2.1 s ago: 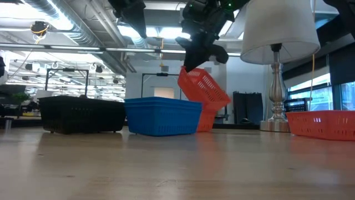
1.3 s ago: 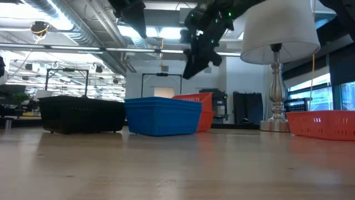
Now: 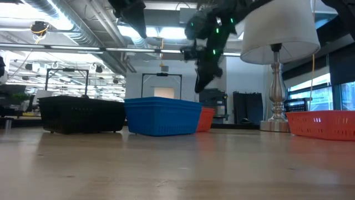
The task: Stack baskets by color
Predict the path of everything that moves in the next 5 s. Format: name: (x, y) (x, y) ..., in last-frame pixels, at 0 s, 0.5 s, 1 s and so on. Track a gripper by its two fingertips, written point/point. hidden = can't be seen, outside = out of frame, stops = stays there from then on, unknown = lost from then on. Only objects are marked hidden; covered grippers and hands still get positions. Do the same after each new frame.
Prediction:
red plastic basket: (325, 125) (325, 125) (325, 125) (325, 125) (325, 125) (325, 125) (325, 125) (319, 122) (279, 104) (212, 79) (198, 87)
left gripper: (144, 38)/(146, 37) (134, 43)/(137, 42) (126, 48)/(130, 46) (128, 47)/(133, 45) (128, 47)/(133, 45) (128, 47)/(133, 45) (128, 47)/(133, 45) (128, 47)/(133, 45) (127, 47)/(131, 46) stops
right gripper: (198, 93)/(196, 91) (224, 71)/(221, 69) (253, 59)/(249, 56) (287, 83)/(279, 80) (295, 99)/(292, 95) (303, 115)/(304, 110) (306, 125)/(308, 120) (298, 125)/(300, 122) (259, 100)/(261, 98) (199, 75)/(200, 72) (186, 87)/(186, 84)

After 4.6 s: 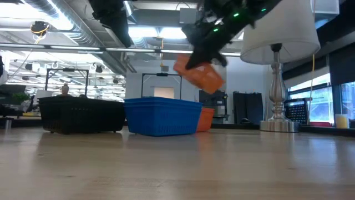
red plastic basket: (199, 74) (198, 91) (198, 104) (199, 113) (200, 116) stops
left gripper: (127, 47)/(131, 46) (126, 48)/(130, 47) (125, 48)/(128, 47) (124, 48)/(128, 47) (116, 48)/(120, 48) (97, 22)/(101, 22) (60, 11)/(64, 10) (63, 25)/(67, 24) (62, 39)/(67, 38) (64, 45)/(69, 44) (66, 50)/(71, 49)
right gripper: (187, 69)/(188, 67) (186, 91)/(185, 89) (185, 103)/(183, 101) (184, 102)/(181, 100) (188, 71)/(185, 68) (232, 30)/(229, 28) (276, 21)/(273, 19) (299, 37)/(295, 36) (309, 50)/(305, 49) (309, 57)/(305, 57) (310, 65)/(305, 65)

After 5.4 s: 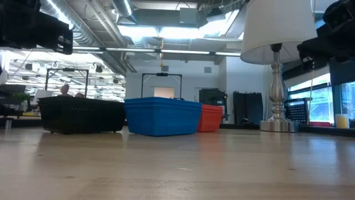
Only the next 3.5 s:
left gripper: (68, 54)/(72, 53) (69, 63)/(74, 62) stops

